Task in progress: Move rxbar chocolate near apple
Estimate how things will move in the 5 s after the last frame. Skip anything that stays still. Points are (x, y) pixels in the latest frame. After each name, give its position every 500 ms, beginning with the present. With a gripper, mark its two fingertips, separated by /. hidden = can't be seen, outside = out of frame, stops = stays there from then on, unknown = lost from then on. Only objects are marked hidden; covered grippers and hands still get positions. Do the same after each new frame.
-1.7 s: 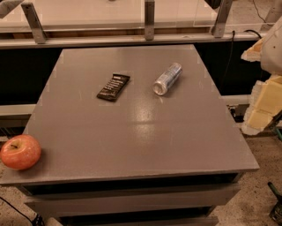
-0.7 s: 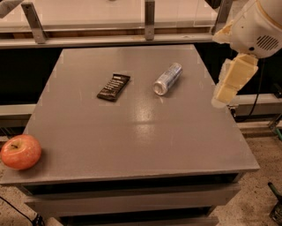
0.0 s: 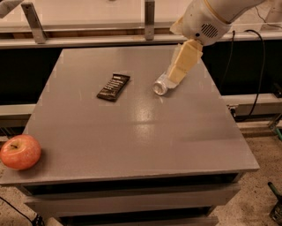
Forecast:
black rxbar chocolate bar: (114, 87) (114, 87) (114, 87) (114, 87) (114, 87) (114, 87) (114, 87) (112, 88) (109, 90) (106, 91) (106, 90)
robot gripper with yellow fingers: (171, 29)/(170, 85) (156, 30)/(154, 82) (142, 31)/(139, 80) (132, 36)/(128, 81) (129, 47)/(124, 90) (125, 58)/(119, 99) (123, 63)/(116, 104) (121, 67)/(113, 104) (115, 74)/(108, 103) (111, 79)/(105, 102) (110, 79)/(105, 101)

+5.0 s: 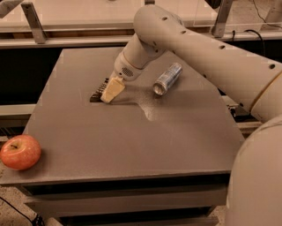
black rxbar chocolate bar: (106, 90) (109, 89) (110, 89) (108, 91) (101, 95) (84, 105) (75, 114) (69, 121) (64, 123) (60, 125) (57, 123)
robot gripper with yellow fingers: (110, 79)/(105, 101) (112, 77)/(113, 99) (110, 76)/(117, 99) (104, 77)/(116, 101) (95, 80)/(110, 104) (77, 89)/(96, 114) (67, 98)/(88, 122) (60, 104)/(82, 128) (55, 108)/(78, 131) (50, 110)/(75, 132) (47, 108)/(72, 131)

